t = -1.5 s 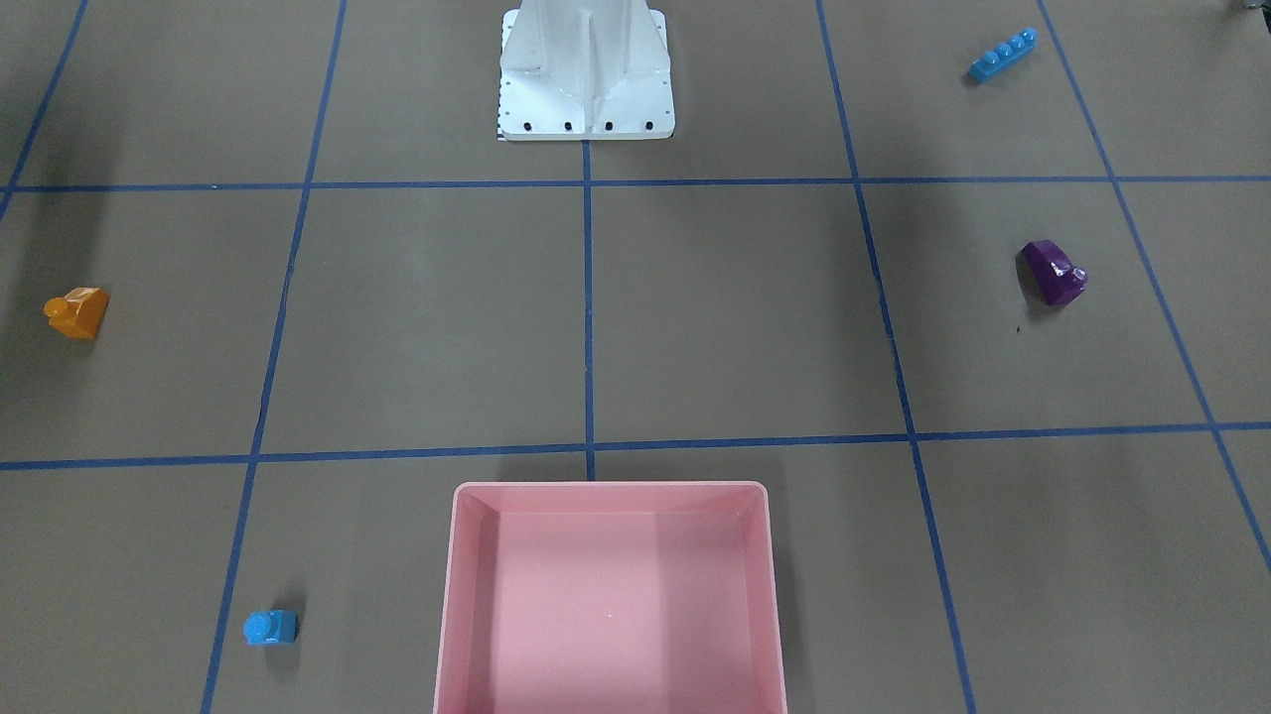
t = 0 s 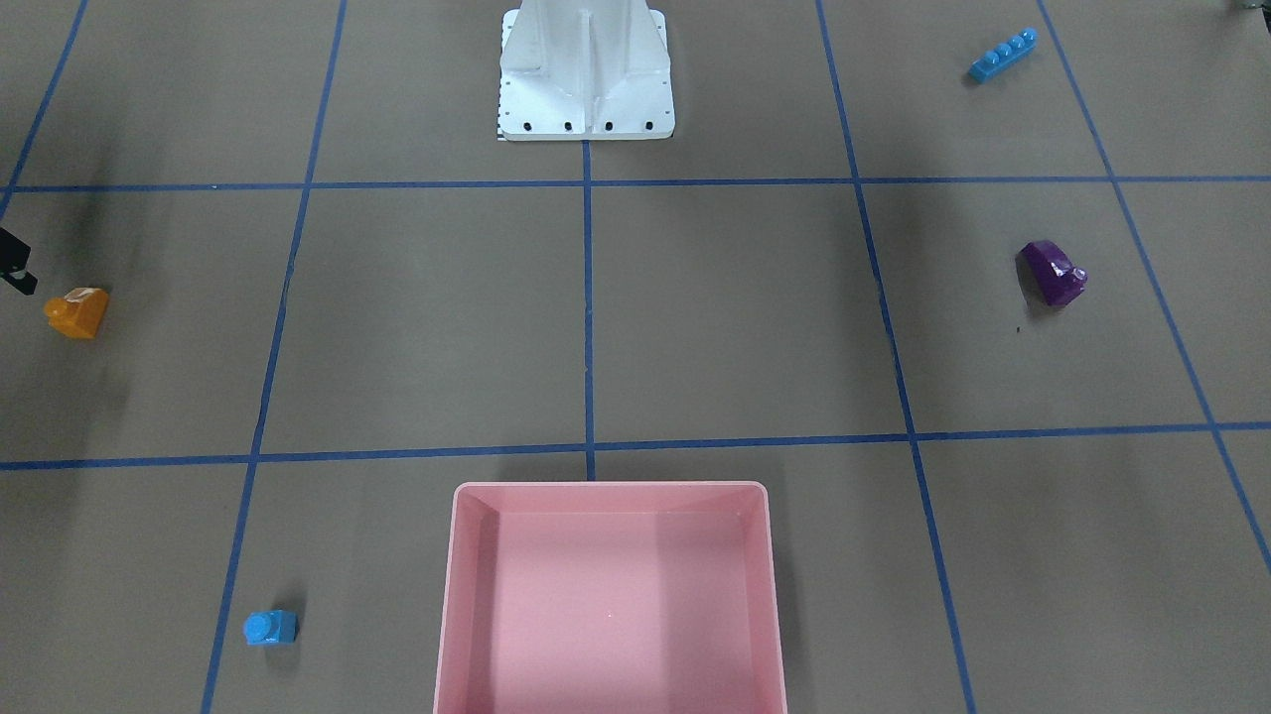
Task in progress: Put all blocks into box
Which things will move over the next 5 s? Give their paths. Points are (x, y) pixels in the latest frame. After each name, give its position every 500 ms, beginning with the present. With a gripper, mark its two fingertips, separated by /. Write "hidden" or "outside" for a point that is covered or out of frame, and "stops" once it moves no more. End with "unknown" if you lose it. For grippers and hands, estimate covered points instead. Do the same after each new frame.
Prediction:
orange block: (77, 311) (77, 311) (77, 311) (87, 321) (115, 352) (218, 457) (377, 543) (507, 576) (522, 572) stops
robot's left gripper: outside outside outside outside outside outside outside outside outside (1211, 337)/(1138, 305) (1123, 287)/(1058, 274)
robot's right gripper: (36, 295)/outside (92, 318)/(17, 323) (93, 325)/(52, 327) (95, 323)/(67, 325) (119, 364)/(90, 367) (226, 473)/(194, 476) (415, 588)/(380, 587) (525, 585)/(491, 582) (560, 569)/(480, 557) (523, 585)/(431, 568) (424, 579)/(320, 562)

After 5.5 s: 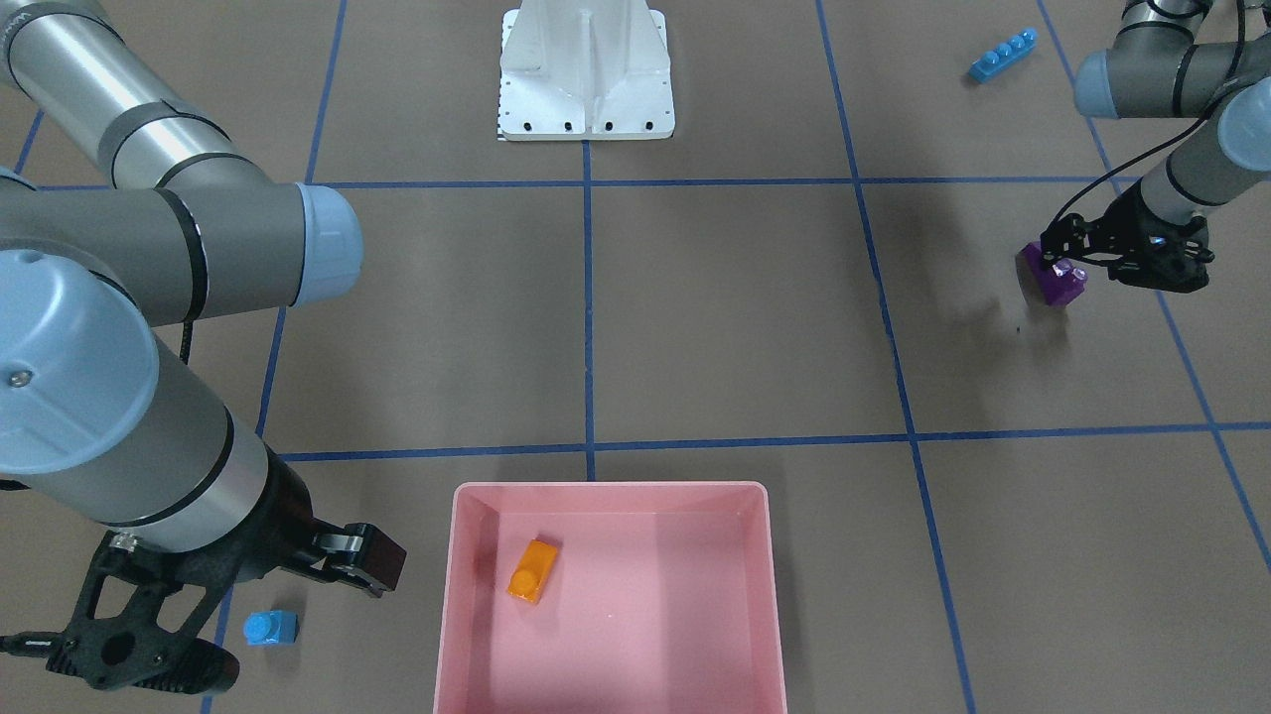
purple block: (1055, 272) (1044, 283) (1034, 293) (1007, 325) (922, 415) (800, 501) (701, 565) (678, 558) stops
robot's left gripper: (1107, 271)/(1043, 262) (1088, 273)/(1041, 267) (1066, 278)/(1042, 274) (1029, 324)/(1002, 317) (930, 424)/(897, 418) (800, 545)/(762, 544) (705, 556)/(671, 556) (714, 548)/(639, 547) (713, 543)/(620, 540) stops
robot's right gripper: (378, 583)/(271, 567) (366, 579)/(258, 565) (358, 580)/(250, 566) (276, 597)/(164, 591) (177, 607)/(64, 607) (180, 605)/(76, 610) (204, 594)/(103, 601) (218, 585)/(120, 592) (263, 597)/(175, 603) (299, 624)/(215, 625) (302, 619)/(255, 620)

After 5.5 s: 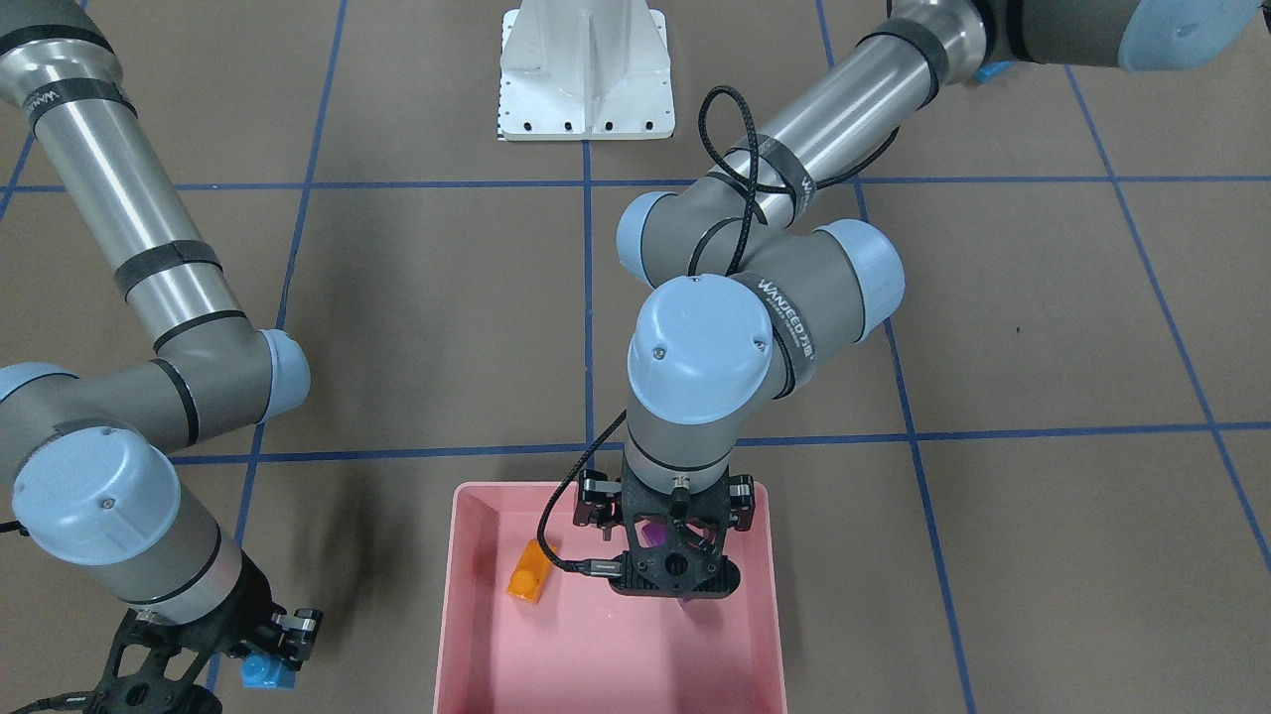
small blue block: (268, 670) (365, 696) (459, 683) (488, 653) (496, 645) stops
robot's left gripper: (704, 534)/(613, 531) (729, 531)/(638, 521) (770, 532)/(680, 516) (875, 463)/(793, 446) (993, 298)/(922, 281) (987, 177)/(924, 159) (1010, 112)/(957, 88) (1024, 77)/(977, 49) (1012, 53)/(968, 26) (1026, 58)/(983, 32) (1026, 59)/(987, 36)
robot's right gripper: (300, 661)/(267, 660) (399, 704)/(366, 692) (497, 686)/(450, 669) (493, 659)/(397, 629) (391, 605)/(289, 580) (271, 519)/(167, 503) (230, 489)/(124, 477) (227, 489)/(121, 476) (227, 489)/(120, 477) (240, 486)/(134, 473) (247, 484)/(141, 472)

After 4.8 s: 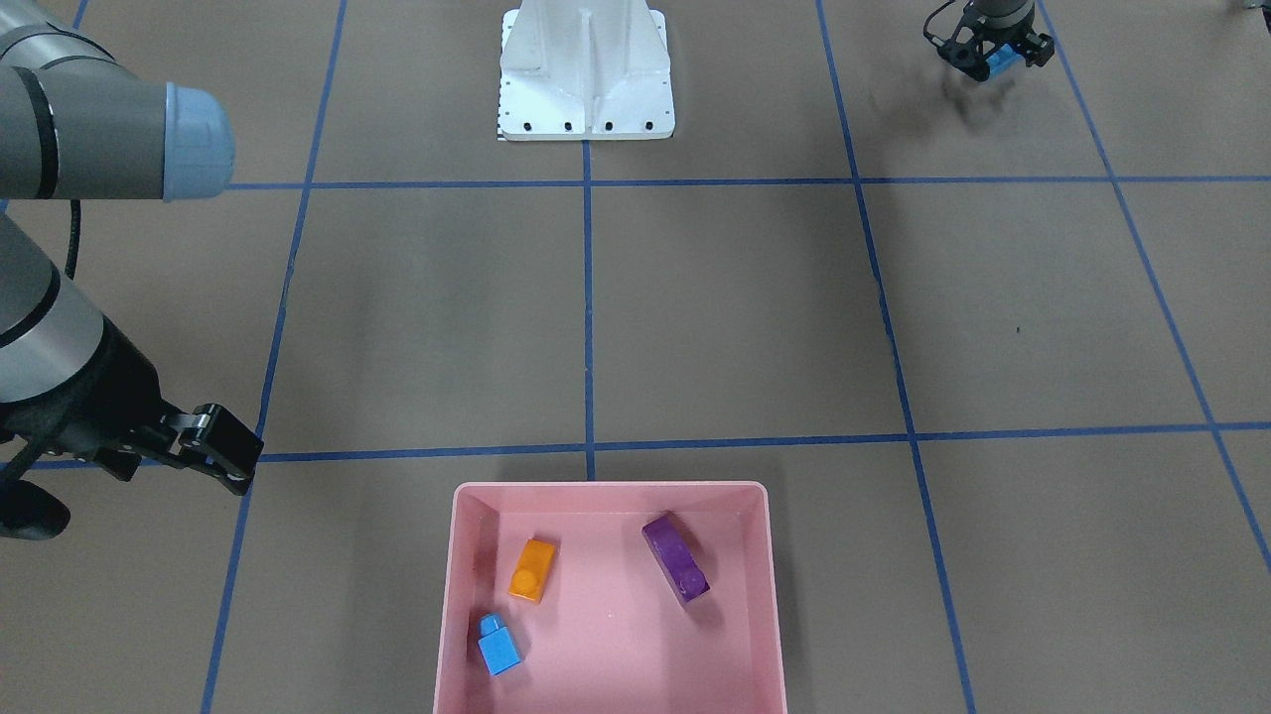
long blue block: (1003, 54) (996, 57) (988, 59) (964, 59) (897, 97) (828, 140) (734, 248) (678, 381) (625, 509) (612, 541) (599, 574)
robot's left gripper: (1028, 60)/(987, 35) (1021, 61)/(983, 38) (1004, 58)/(983, 45) (978, 56)/(959, 46) (902, 102)/(880, 95) (826, 151)/(801, 145) (739, 255)/(709, 251) (658, 408)/(623, 410) (645, 520)/(608, 528) (661, 526)/(592, 537) (699, 485)/(605, 484)
robot's right gripper: (245, 484)/(139, 473) (250, 483)/(144, 471) (251, 482)/(146, 471) (249, 483)/(143, 472) (226, 485)/(121, 475) (141, 446)/(34, 448) (23, 361)/outside outside outside outside outside

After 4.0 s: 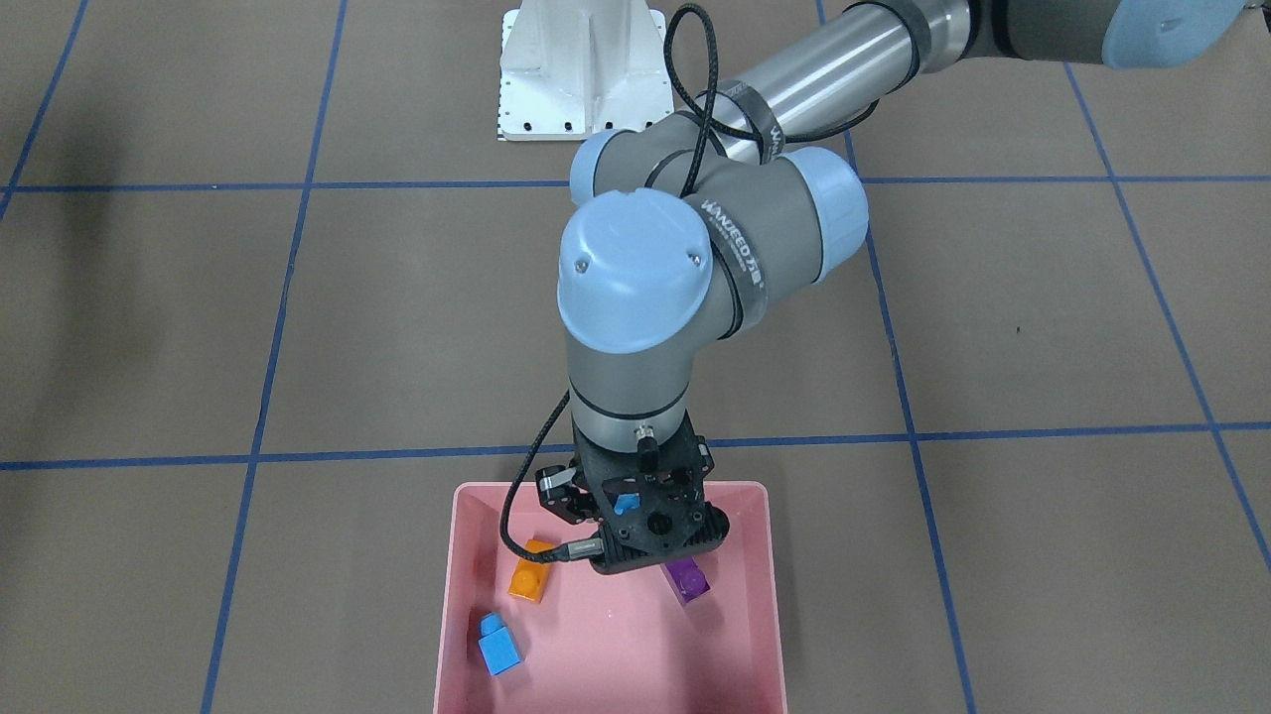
long blue block: (626, 508) (612, 540) (599, 572) (586, 604) stops
robot's left gripper: (644, 516)/(607, 525) (661, 528)/(595, 539) (695, 487)/(600, 486) (873, 446)/(777, 424) (1006, 428)/(912, 394) (1012, 420)/(917, 385) (1012, 416)/(919, 381) (1011, 415)/(918, 380) (1017, 407)/(924, 372) (1055, 378)/(964, 347) (1175, 379)/(1075, 350)

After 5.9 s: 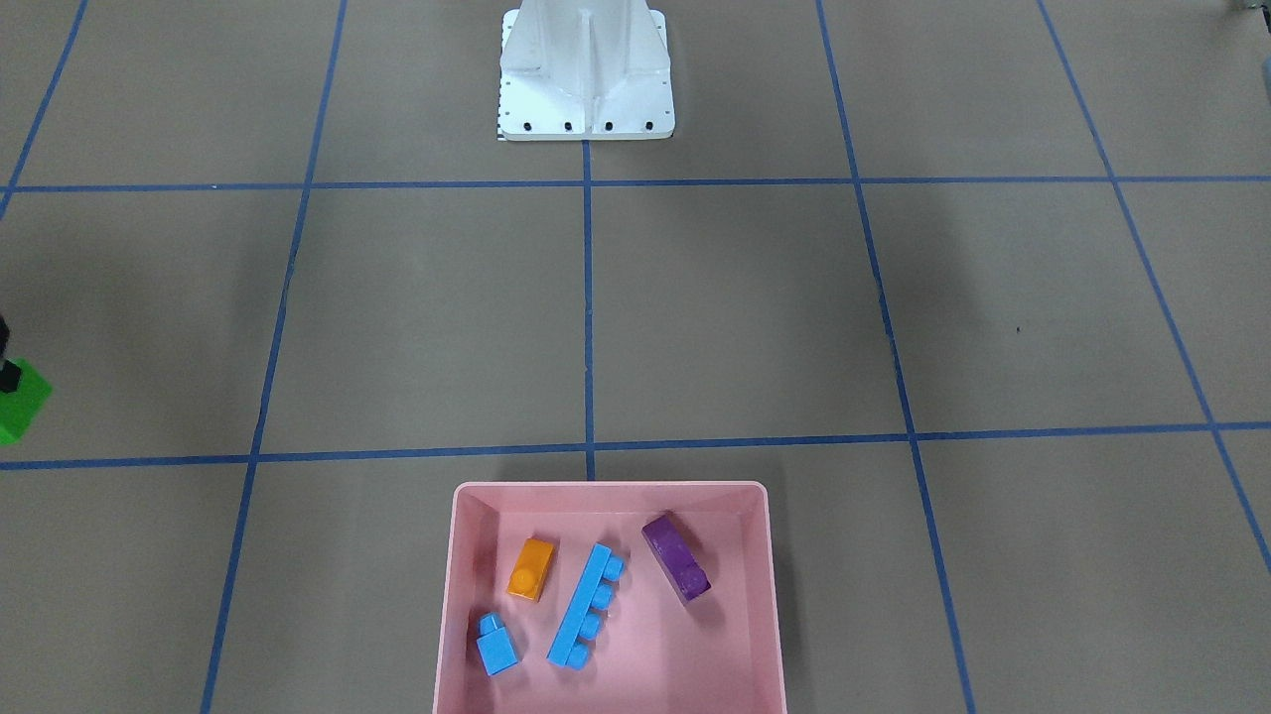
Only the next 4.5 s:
green block: (18, 403) (220, 501) (422, 599) (555, 637) (629, 624) (657, 619) stops
robot's right gripper: (15, 385)/outside (283, 491)/(243, 493) (471, 603)/(433, 601) (607, 605)/(572, 602) (694, 570)/(613, 563) (634, 577)/(536, 571) (340, 568)/(227, 577) outside outside outside

